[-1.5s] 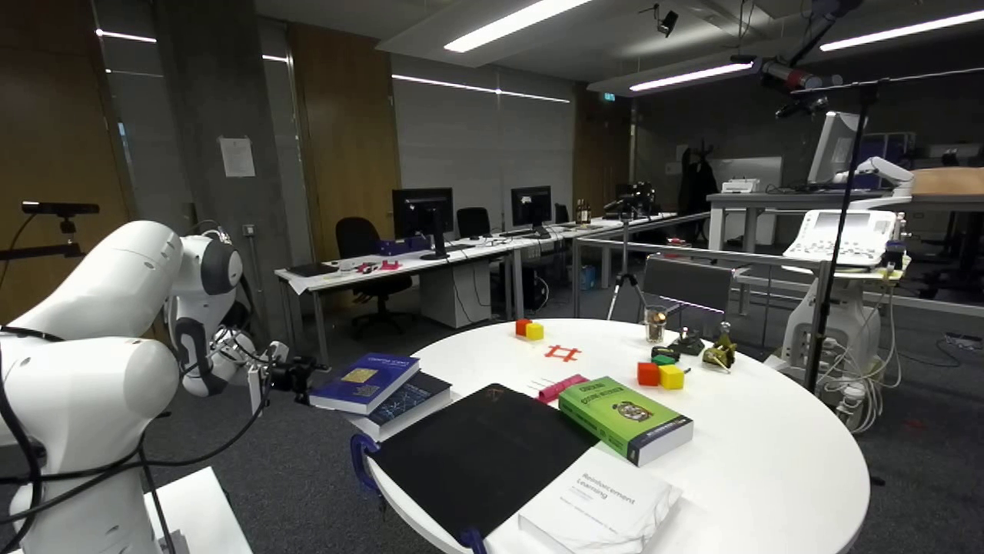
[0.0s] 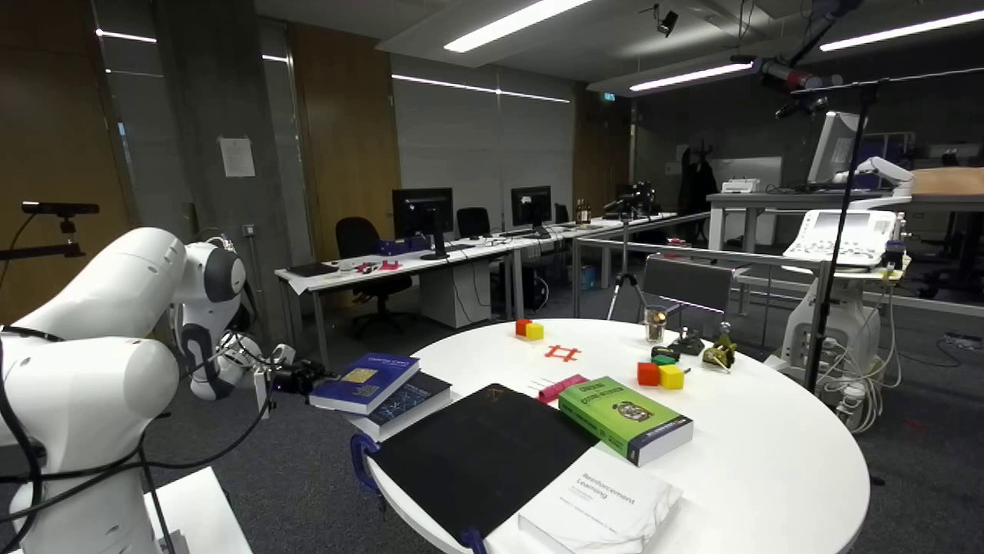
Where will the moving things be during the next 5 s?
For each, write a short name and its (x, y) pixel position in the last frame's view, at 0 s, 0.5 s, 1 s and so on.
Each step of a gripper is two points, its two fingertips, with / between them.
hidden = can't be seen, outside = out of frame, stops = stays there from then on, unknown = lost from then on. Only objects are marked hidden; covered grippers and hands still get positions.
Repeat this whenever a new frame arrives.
blue hardcover book with gold square: (366, 382) (362, 380) (358, 378) (357, 376) (362, 372) (367, 368) (379, 366) (393, 368) (406, 373) (418, 378) (433, 375)
gripper: (340, 377)/(341, 394) (340, 377)/(341, 389) (336, 370)/(337, 382) (330, 363)/(331, 376) (333, 360)/(335, 373) (339, 354)/(341, 367) (352, 350)/(353, 364) (363, 349)/(365, 364) (370, 355)/(372, 371) (387, 364)/(388, 381) (399, 351)/(401, 367)

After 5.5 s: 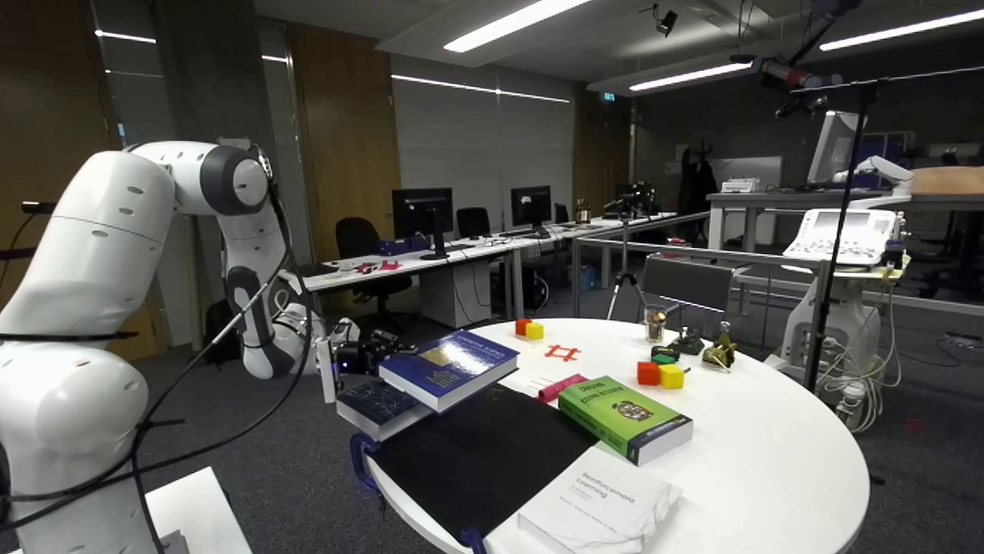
blue hardcover book with gold square: (449, 369) (461, 381) (464, 394) (467, 410) (469, 422) (470, 426) (474, 430) stops
gripper: (417, 351)/(419, 367) (430, 362)/(431, 378) (432, 371)/(433, 386) (438, 390)/(438, 404) (440, 397)/(439, 410) (441, 401)/(440, 413) (444, 403)/(442, 416) (447, 405)/(445, 418) (448, 405)/(446, 417) (449, 400)/(447, 412) (448, 388)/(442, 410)

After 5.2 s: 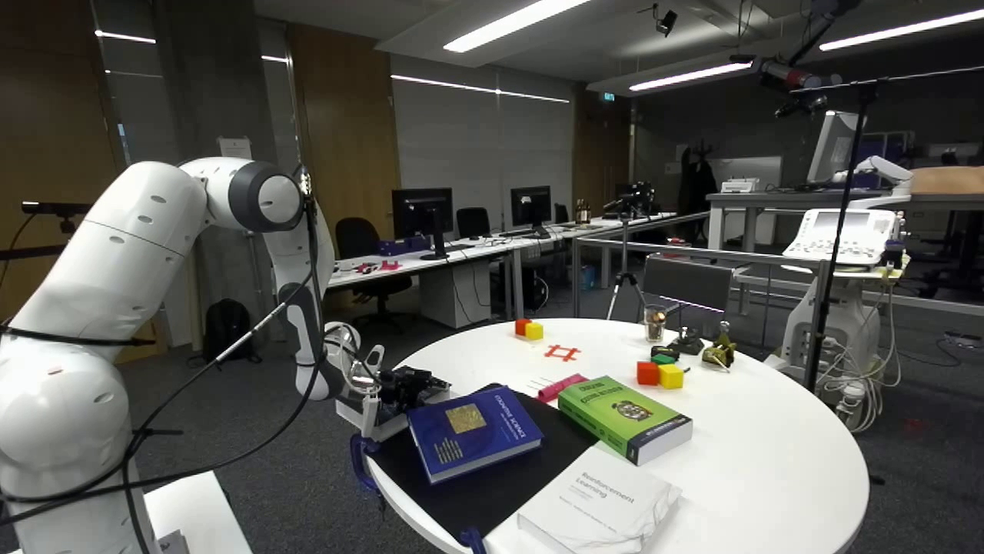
gripper: (447, 387)/(440, 408) (443, 365)/(433, 380) (436, 360)/(421, 368) (435, 370)/(418, 371) (426, 376)/(408, 369) (417, 385)/(398, 372) (419, 406)/(404, 389) (413, 429)/(402, 410) (409, 420)/(398, 404) stops

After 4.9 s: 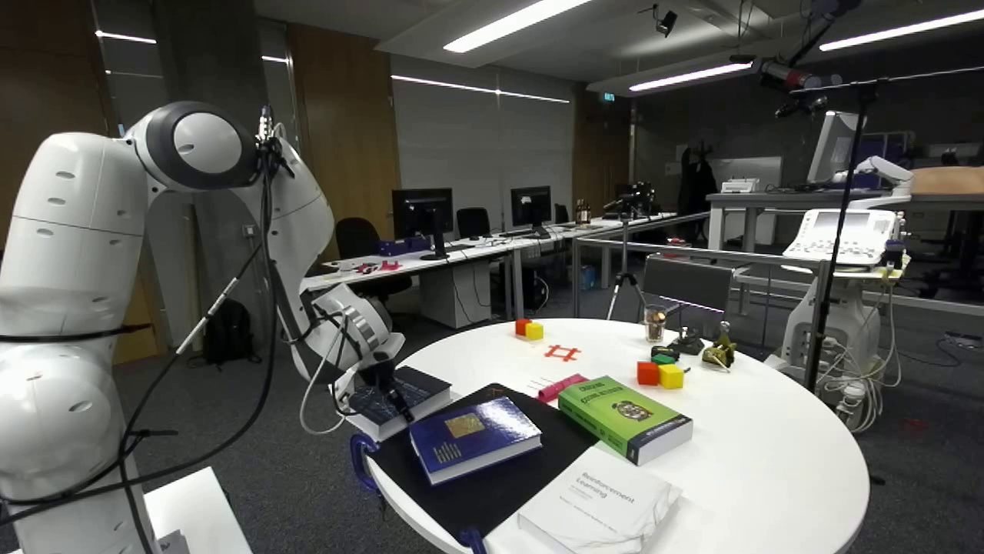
gripper: (411, 419)/(400, 403) (419, 421)/(410, 405) (433, 421)/(422, 408) (439, 416)/(428, 405) (439, 423)/(428, 411) (438, 427)/(426, 419) (435, 427)/(423, 422) (434, 434)/(423, 428) (438, 436)/(427, 431) (442, 437)/(431, 432) (436, 427)/(425, 422)

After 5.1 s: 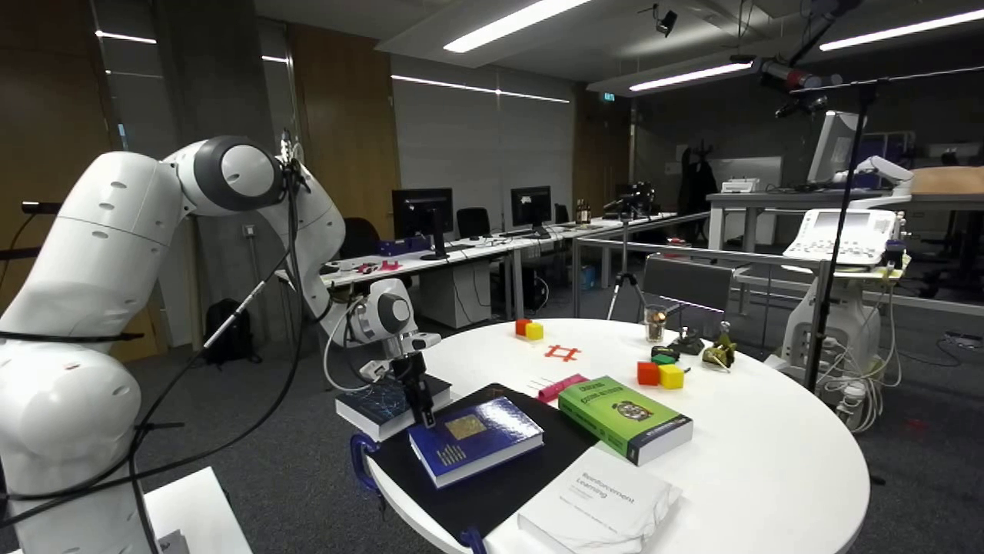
gripper: (432, 425)/(421, 420) (430, 424)/(419, 418) (435, 429)/(424, 422) (436, 434)/(427, 427) (439, 437)/(430, 430) (441, 440)/(432, 432) (443, 441)/(435, 433) (454, 417)/(447, 406) (486, 398)/(477, 384) (496, 407)/(485, 384) (511, 419)/(499, 391)

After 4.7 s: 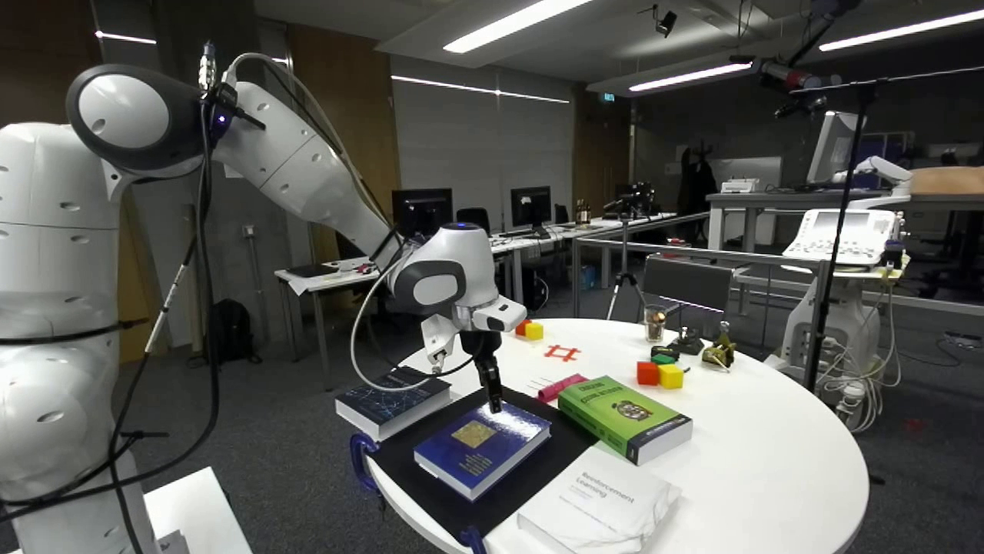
gripper: (499, 411)/(488, 386) (519, 421)/(504, 392) (529, 425)/(510, 395) (530, 424)/(510, 395) (530, 424)/(510, 395) (523, 424)/(504, 394) (517, 417)/(498, 384) (520, 422)/(498, 385) (524, 429)/(498, 392) stops

